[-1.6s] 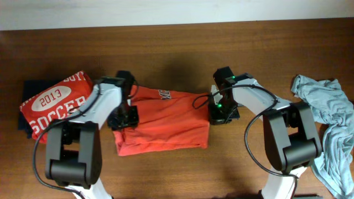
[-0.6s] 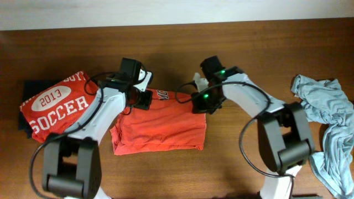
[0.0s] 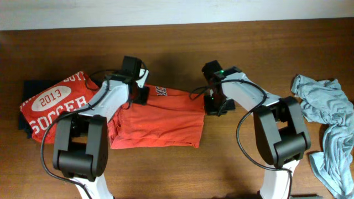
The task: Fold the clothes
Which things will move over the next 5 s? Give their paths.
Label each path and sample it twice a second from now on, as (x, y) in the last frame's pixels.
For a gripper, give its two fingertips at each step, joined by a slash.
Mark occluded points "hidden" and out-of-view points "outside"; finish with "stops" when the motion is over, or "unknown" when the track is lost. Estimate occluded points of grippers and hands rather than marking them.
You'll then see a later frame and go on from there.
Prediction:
red Boyd soccer T-shirt: (157, 117) (155, 116) (149, 116) (156, 113) (181, 108) (180, 107) (191, 108) (212, 108) (215, 104) (218, 101) (218, 101)
robot's left gripper: (133, 94)/(144, 97) (130, 62)/(147, 66) (124, 44)/(144, 48) (123, 46)/(143, 51) (123, 46)/(143, 51) (123, 45)/(143, 50) (123, 47)/(143, 52) (119, 45)/(141, 50) stops
robot's right gripper: (216, 114)/(216, 114) (210, 115)/(221, 116) (175, 120)/(183, 125) (188, 124)/(188, 125) (221, 106)/(230, 114) (216, 107)/(226, 112) (217, 113)/(218, 113) (270, 92)/(271, 92) (248, 84)/(250, 84) (205, 99)/(225, 95) (204, 94)/(225, 90)

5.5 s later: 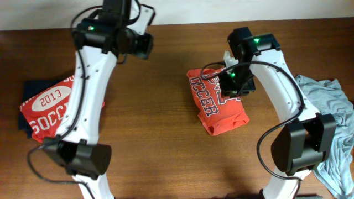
red Boyd soccer T-shirt: (218, 101) (218, 102) (218, 101) (217, 101) (214, 101) (211, 100) (199, 109) stops
robot's left gripper: (147, 43)/(155, 46) (197, 79)/(199, 81) (193, 73)/(197, 76) (173, 40)/(185, 46) (178, 53)/(181, 55) (171, 50)/(174, 52) (152, 46)/(162, 51) (105, 30)/(124, 34) (131, 84)/(147, 87) (147, 103)/(160, 102) (156, 105)/(168, 104)
robot's right gripper: (222, 97)/(229, 97) (214, 118)/(217, 119) (214, 125)/(217, 126) (215, 109)/(221, 110) (236, 88)/(237, 89) (218, 79)/(218, 79) (204, 83)/(205, 83) (239, 75)/(242, 76) (240, 91)/(250, 93) (227, 113)/(227, 113) (225, 120)/(225, 120)

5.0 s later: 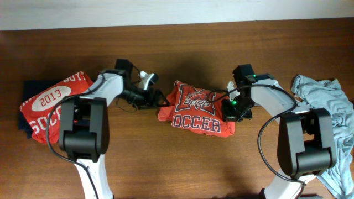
red Boyd soccer T-shirt: (199, 109) (201, 110) (203, 110) (205, 111) (207, 111) (180, 96) (135, 82) (88, 84) (62, 102) (56, 106) (51, 110)
robot's left gripper: (156, 105)/(168, 104) (172, 106)/(183, 106) (183, 105)/(188, 106) (186, 104)/(195, 104) (193, 104)/(193, 104) (167, 91)/(168, 91) (130, 69)/(132, 69) (56, 83)/(57, 82) (48, 102)/(49, 101) (22, 123)/(35, 109) (16, 104)/(25, 97)
robot's right gripper: (225, 120)/(225, 120) (226, 120)/(226, 120) (228, 120)/(228, 120) (228, 120)/(228, 120) (229, 122)/(229, 122) (238, 99)/(240, 99) (240, 95)/(242, 95) stops

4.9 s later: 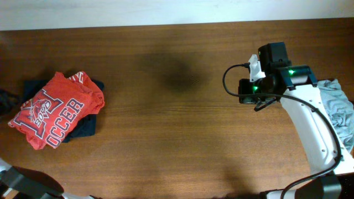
robot's left gripper: (5, 110)/(18, 99) (46, 97)/(46, 97) (40, 97)/(48, 94) (46, 52)/(71, 56) (75, 78)/(111, 89) (75, 74)/(111, 85) stops
robot's right gripper: (240, 96)/(242, 96) (241, 96)/(242, 96) (242, 98)/(242, 98) (259, 71)/(267, 71) (275, 118)/(315, 112) (275, 122)/(315, 117) (275, 122)/(315, 117) (277, 119)/(315, 119) (253, 135)/(282, 136) (249, 137)/(276, 138) (249, 137)/(276, 138)

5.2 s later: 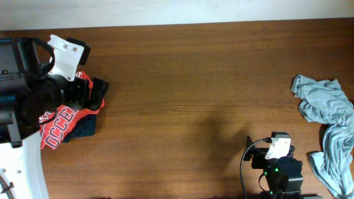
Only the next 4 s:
robot's left gripper: (75, 74)/(111, 85) (72, 63)/(109, 76) (86, 107)/(121, 119) (96, 131)/(127, 140) (96, 124)/(126, 132) stops

